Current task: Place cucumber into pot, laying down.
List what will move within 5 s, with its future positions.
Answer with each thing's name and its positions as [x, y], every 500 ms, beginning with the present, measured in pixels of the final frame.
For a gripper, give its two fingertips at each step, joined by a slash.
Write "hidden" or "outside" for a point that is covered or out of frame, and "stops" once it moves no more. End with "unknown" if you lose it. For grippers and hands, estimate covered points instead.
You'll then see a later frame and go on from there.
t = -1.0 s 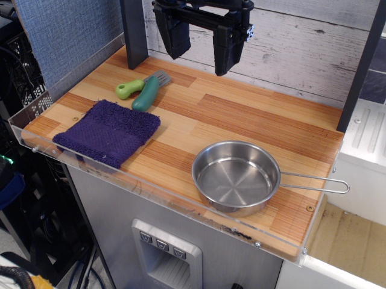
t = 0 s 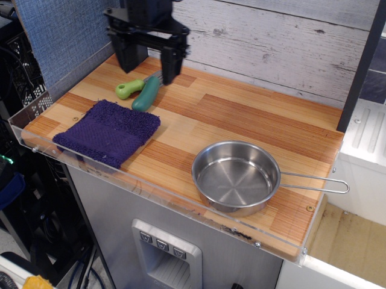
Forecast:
green cucumber: [147, 95] [147, 95] [147, 95] [147, 95] [160, 104] [183, 124] [206, 144] [229, 163] [249, 183] [257, 190] [257, 190]
steel pot with wire handle: [238, 178] [238, 178] [238, 178] [238, 178] [238, 178] [238, 178] [238, 178] [238, 178] [239, 179] [247, 185] [247, 185]
black robot gripper: [128, 72]/[168, 84] [117, 82]/[154, 92] [120, 98]/[154, 107] [130, 103]/[160, 112] [147, 113]/[168, 119] [170, 133]/[193, 139] [192, 154]/[217, 160] [213, 174]/[240, 181] [229, 193]/[259, 202] [218, 149]/[268, 168] [186, 91]/[238, 105]

